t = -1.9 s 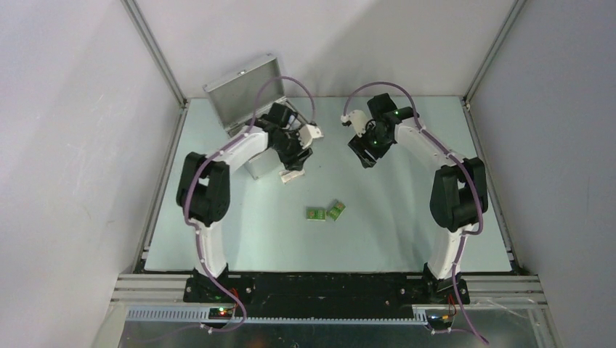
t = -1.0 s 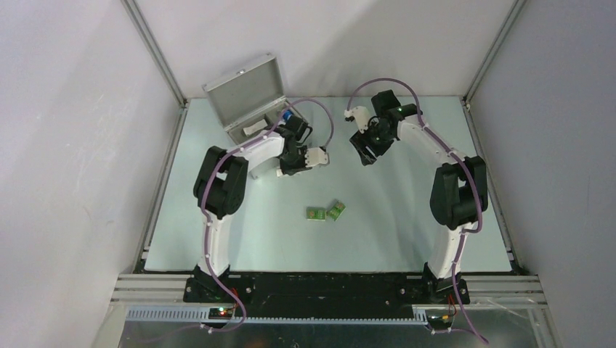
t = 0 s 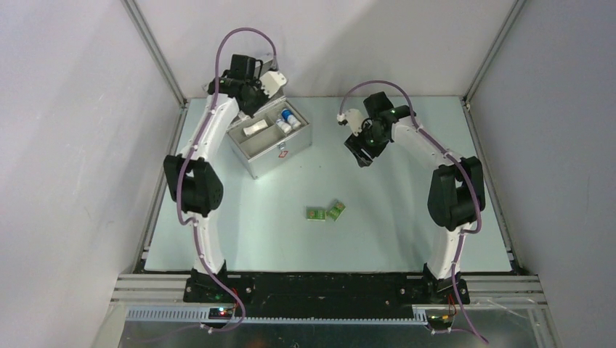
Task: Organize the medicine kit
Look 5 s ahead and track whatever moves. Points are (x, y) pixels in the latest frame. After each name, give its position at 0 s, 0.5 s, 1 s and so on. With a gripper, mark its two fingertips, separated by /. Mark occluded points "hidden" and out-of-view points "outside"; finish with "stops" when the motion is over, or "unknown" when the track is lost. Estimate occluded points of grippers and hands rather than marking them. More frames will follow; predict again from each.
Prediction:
white medicine packet: (248, 112) (255, 129) (256, 129) (256, 129) (256, 129) (256, 129) (256, 129) (256, 129) hidden hidden hidden
small green box: (316, 213) (316, 213) (316, 213) (316, 213) (316, 213) (317, 213) (321, 199) (306, 169) (289, 152) (274, 137) (274, 138)
robot's left gripper: (255, 109)/(255, 109) (255, 122)/(259, 128) (275, 111)/(283, 123) (300, 180)/(302, 196) (319, 194)/(319, 211) (318, 204)/(318, 219) (321, 206)/(321, 210) (294, 154)/(296, 156) (264, 130)/(266, 131) (269, 141)/(271, 143) (265, 135)/(274, 143)
robot's right gripper: (361, 165)/(371, 153) (363, 168)/(373, 156) (364, 169)/(374, 157) (380, 145)/(392, 134) (375, 132)/(387, 122) (380, 129)/(393, 121) (381, 129)/(393, 122) (381, 128)/(394, 120) (372, 127)/(384, 118) stops

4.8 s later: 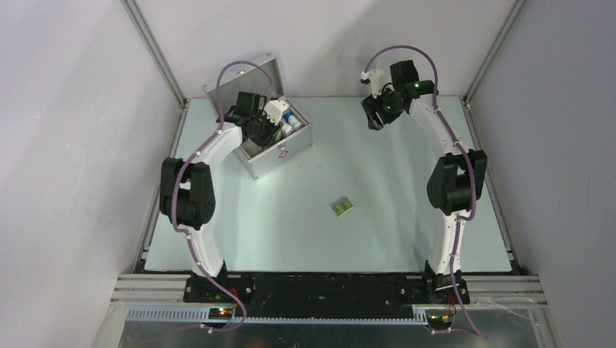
small green box: (342, 207) (342, 207) (342, 207) (342, 207) (342, 207) hidden hidden hidden (328, 174) (274, 137) (273, 137)
robot's left gripper: (267, 138)/(274, 143) (261, 130)/(271, 139) (265, 121)/(275, 130) (291, 109)/(304, 120) (325, 159)/(334, 171) (343, 189)/(351, 203) (340, 199)/(348, 212) (342, 199)/(346, 204) (331, 164)/(335, 169) (279, 126)/(283, 130) (273, 132)/(276, 136)
robot's right gripper: (370, 127)/(382, 118) (368, 128)/(380, 118) (367, 134)/(378, 125) (371, 133)/(382, 123) (388, 128)/(402, 117) (400, 126)/(416, 118) (399, 127)/(415, 119) (397, 128)/(413, 120) (397, 124)/(413, 116) (380, 120)/(395, 110) (378, 121)/(392, 110)

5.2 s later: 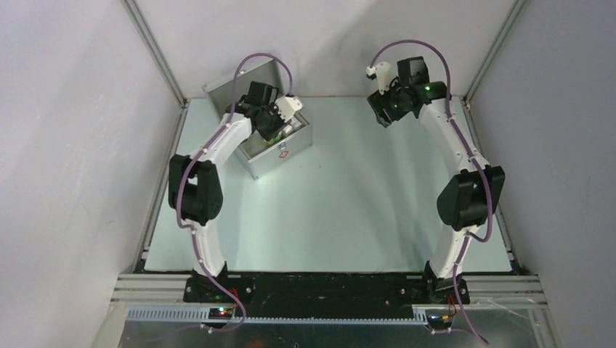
small green box: (272, 137) (271, 137) (270, 137) (266, 141) (261, 145) (256, 148) stops
robot's left gripper: (272, 131)/(276, 135) (264, 121)/(268, 125) (262, 134)/(265, 139) (262, 141)/(265, 145) (257, 143)/(260, 148) (252, 126)/(264, 141) (226, 51)/(251, 68) (217, 59)/(242, 69) (244, 72)/(266, 91) (192, 83)/(220, 88) (224, 83)/(246, 89)
robot's right gripper: (378, 121)/(392, 110) (376, 124)/(389, 113) (375, 124)/(388, 113) (371, 126)/(384, 114) (370, 128)/(382, 116) (369, 128)/(381, 116) (365, 131)/(377, 120) (361, 133)/(373, 122) (358, 135)/(369, 124) stops

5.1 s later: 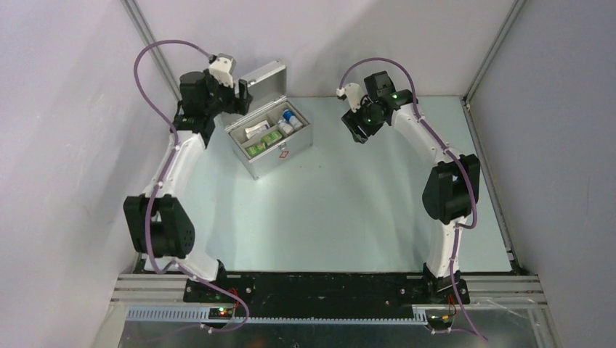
silver medicine case: (264, 120) (270, 133) (271, 135) (274, 139) (283, 159) (284, 168) (284, 170) (294, 163) (316, 140) stops
robot's left gripper: (233, 90)/(253, 97) (254, 117)/(274, 130) (251, 106)/(270, 104) (257, 112)/(272, 110) (264, 139)/(280, 147) (255, 146)/(266, 164) (242, 167)/(246, 191) (259, 159)/(264, 183) (287, 138)/(301, 156) (272, 135)/(288, 149) (270, 129)/(285, 141)
robot's right gripper: (355, 140)/(366, 128) (352, 143)/(362, 132) (336, 149)/(349, 139) (334, 155)/(346, 145) (336, 157)/(348, 147) (333, 161)/(343, 153) (337, 172)/(347, 162) (338, 172)/(348, 163) (347, 161)/(358, 157) (353, 134)/(357, 141) (343, 130)/(341, 136)

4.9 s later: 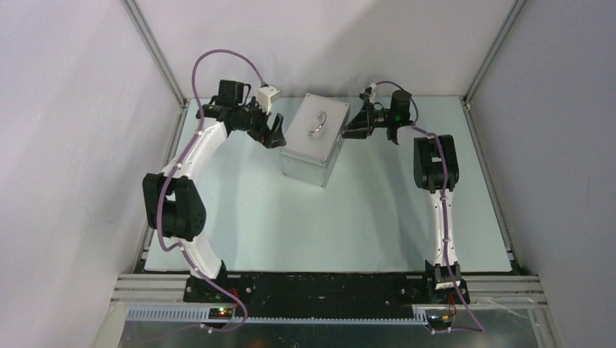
silver medicine case: (316, 140) (314, 139) (317, 140) (321, 140) (326, 140) stops
robot's left gripper: (270, 130)/(285, 143) (283, 133)/(297, 143) (290, 134)/(303, 142) (294, 133)/(306, 141) (300, 130)/(311, 139) (303, 124)/(315, 134) (323, 129)/(332, 142) stops
robot's right gripper: (343, 130)/(342, 136) (340, 137)/(339, 143) (340, 143)/(338, 149) (343, 146)/(341, 152) (350, 145)/(349, 150) (352, 141)/(351, 146) (351, 137)/(350, 142) (355, 137)/(354, 143) stops

